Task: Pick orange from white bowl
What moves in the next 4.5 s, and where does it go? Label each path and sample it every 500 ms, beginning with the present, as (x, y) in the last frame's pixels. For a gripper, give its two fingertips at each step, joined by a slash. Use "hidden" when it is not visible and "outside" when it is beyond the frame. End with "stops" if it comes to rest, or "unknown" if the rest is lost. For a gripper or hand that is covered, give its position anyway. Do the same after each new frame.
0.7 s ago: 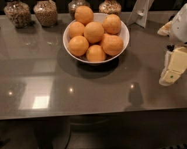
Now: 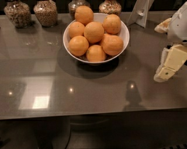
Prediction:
white robot gripper with cream fingers: (156, 80)/(155, 29) (135, 68)/(143, 19) (114, 55)/(131, 8) (105, 52)/(123, 14) (99, 53)/(116, 19) (100, 52)/(115, 24) (102, 55)/(116, 30) (104, 57)/(118, 33) (106, 56)/(119, 35) (107, 56)/(119, 36)

